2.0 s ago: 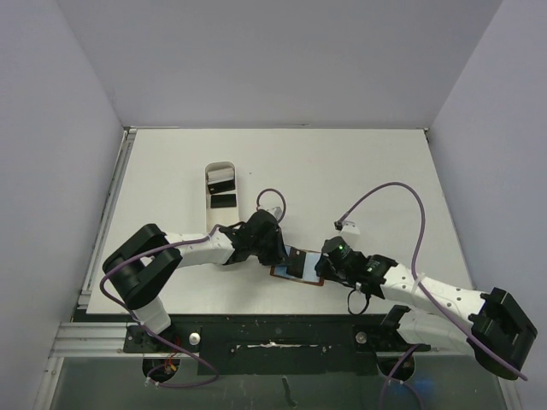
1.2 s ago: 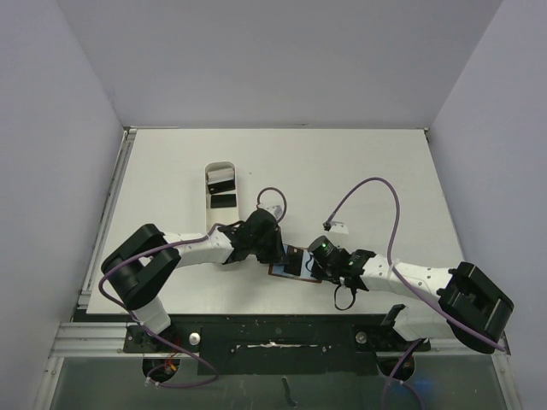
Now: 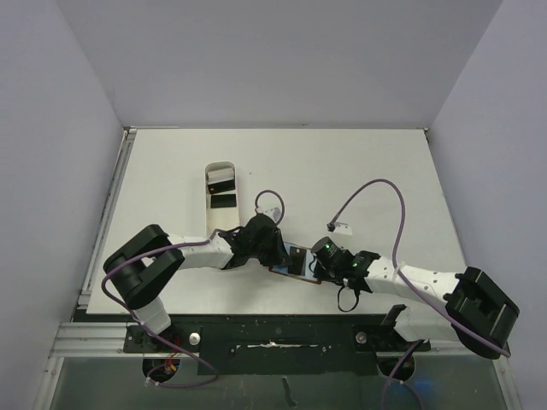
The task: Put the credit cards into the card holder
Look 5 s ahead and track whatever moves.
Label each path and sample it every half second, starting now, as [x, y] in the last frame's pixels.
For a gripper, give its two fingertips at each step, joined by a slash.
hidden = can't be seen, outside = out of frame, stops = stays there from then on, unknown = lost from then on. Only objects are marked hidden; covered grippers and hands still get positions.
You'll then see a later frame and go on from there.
black credit card: [297, 261] [297, 262] [301, 263] [304, 263] [307, 263] [311, 263] [312, 264] [309, 265] stops
robot's left gripper: [291, 263]/[291, 263] [292, 264]/[292, 264] [295, 264]/[295, 264] [290, 262]/[296, 261] [295, 261]/[300, 260] [302, 263]/[304, 262] [305, 264]/[309, 264] [294, 254]/[310, 254] [250, 201]/[269, 204] [210, 167]/[224, 175] [210, 169]/[220, 178]
robot's right gripper: [316, 269]/[318, 269] [323, 267]/[326, 268] [323, 266]/[325, 266] [326, 266]/[328, 266] [326, 268]/[328, 268] [324, 265]/[326, 265] [324, 263]/[327, 263] [328, 256]/[332, 257] [315, 255]/[319, 256] [308, 246]/[312, 246] [310, 246]/[314, 246]

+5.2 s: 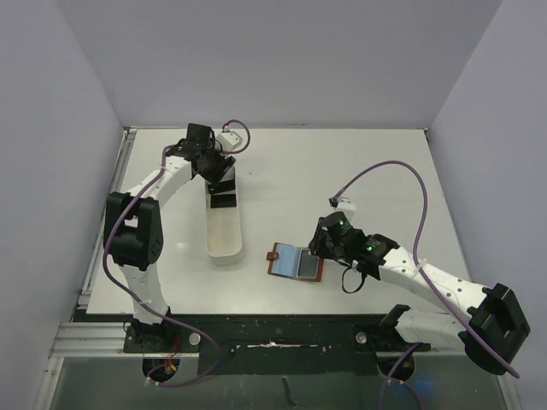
black credit card: [221, 186] [221, 186] hidden hidden hidden hidden hidden hidden [224, 184] [246, 217] [254, 238]
robot's left gripper: [211, 168]/[221, 177] [216, 170]/[227, 181] [215, 169]/[225, 181] [215, 173]/[225, 184] [217, 174]/[223, 182] [219, 175]/[223, 180] [223, 178]/[224, 179] [222, 181]/[222, 181] [222, 181]/[222, 181] [247, 213]/[247, 213] [252, 236]/[252, 236]
robot's right gripper: [310, 245]/[314, 246] [310, 245]/[315, 245] [311, 244]/[315, 245] [312, 243]/[316, 244] [312, 243]/[316, 244] [313, 244]/[317, 245] [314, 245]/[319, 245] [315, 244]/[319, 245] [302, 245]/[306, 245] [287, 230]/[292, 231] [266, 228]/[272, 228]

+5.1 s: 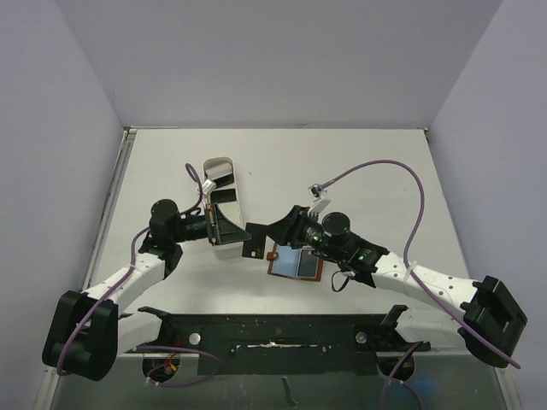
black credit card: [308, 264] [308, 264] [308, 264] [308, 264] hidden hidden hidden [317, 262] stops
black credit card: [255, 241] [260, 244] [283, 252] [305, 257] [307, 260] [306, 260] [306, 261] [307, 262] [312, 259] stops
robot's left gripper: [252, 236]/[252, 236] [252, 238]/[252, 237] [257, 243]/[262, 243] [263, 255]/[269, 256] [266, 258]/[274, 261] [270, 265]/[277, 268] [273, 267]/[279, 269] [279, 270]/[285, 272] stops
robot's right gripper: [263, 228]/[269, 228] [263, 228]/[263, 228] [290, 237]/[290, 237] [311, 246]/[311, 246] [312, 248]/[312, 248] [310, 247]/[310, 247] [309, 249]/[309, 249] [314, 251]/[314, 251] [320, 247]/[320, 247] stops

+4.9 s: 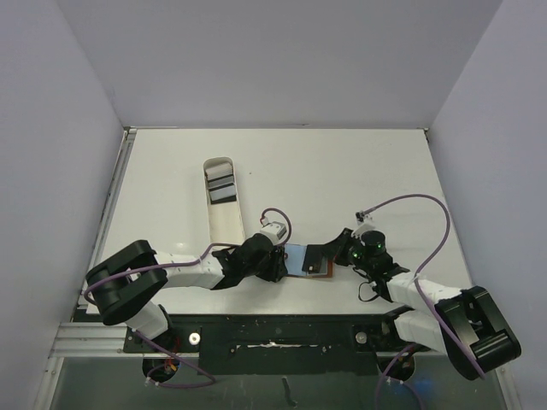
black credit card: [313, 259] [311, 260] [310, 260] [308, 261] [305, 261] [303, 261] [300, 261] stops
robot's left gripper: [282, 270]/[286, 272] [283, 270]/[288, 272] [283, 270]/[288, 272] [284, 271]/[290, 273] [283, 272]/[290, 274] [285, 272]/[291, 274] [285, 272]/[291, 274] [285, 272]/[291, 274] [283, 266]/[293, 268] [286, 265]/[295, 266] [289, 267]/[298, 267]
robot's right gripper: [320, 247]/[320, 247] [316, 249]/[316, 249] [314, 249]/[314, 249] [311, 247]/[320, 249] [309, 253]/[318, 255] [302, 253]/[309, 255] [303, 257]/[306, 258] [303, 258]/[305, 258] [307, 262]/[309, 263] stops

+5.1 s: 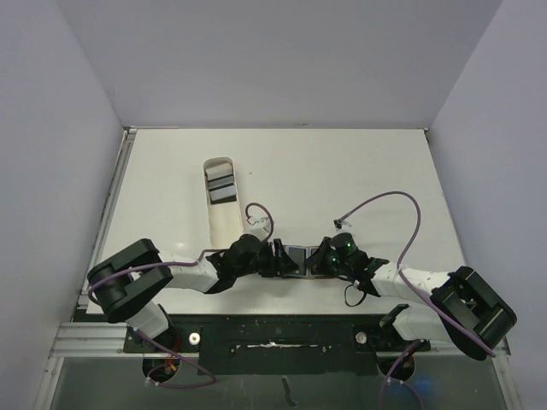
robot's left gripper: [289, 267]/[298, 267] [289, 268]/[298, 268] [288, 268]/[297, 267] [287, 268]/[296, 267] [290, 268]/[298, 268] [296, 261]/[303, 261] [299, 261]/[303, 261] [304, 260]/[304, 260] [302, 261]/[302, 261] [299, 258]/[299, 258] [308, 263]/[311, 264]
robot's right gripper: [305, 263]/[305, 263] [305, 262]/[305, 262] [305, 263]/[305, 263] [305, 263]/[305, 263] [305, 263]/[305, 263] [303, 265]/[304, 265] [305, 265]/[306, 265] [306, 265]/[307, 266] [312, 264]/[316, 265] [318, 266]/[321, 267] [318, 265]/[321, 266]

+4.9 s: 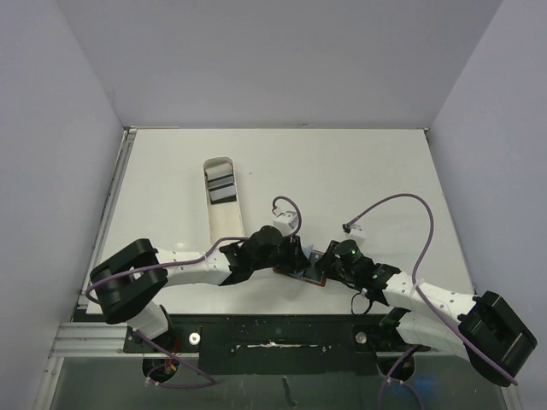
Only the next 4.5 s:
robot's left gripper: [307, 262]/[310, 264] [310, 268]/[314, 269] [303, 252]/[310, 253] [252, 199]/[263, 202] [212, 177]/[226, 186] [212, 174]/[223, 185] [211, 169]/[221, 179] [211, 173]/[218, 181] [212, 171]/[217, 176] [214, 174]/[215, 175]
robot's right gripper: [316, 265]/[319, 266] [321, 266]/[326, 267] [324, 260]/[330, 262] [316, 262]/[322, 264] [314, 252]/[322, 253] [317, 247]/[326, 249] [318, 247]/[326, 248] [321, 246]/[330, 248] stops

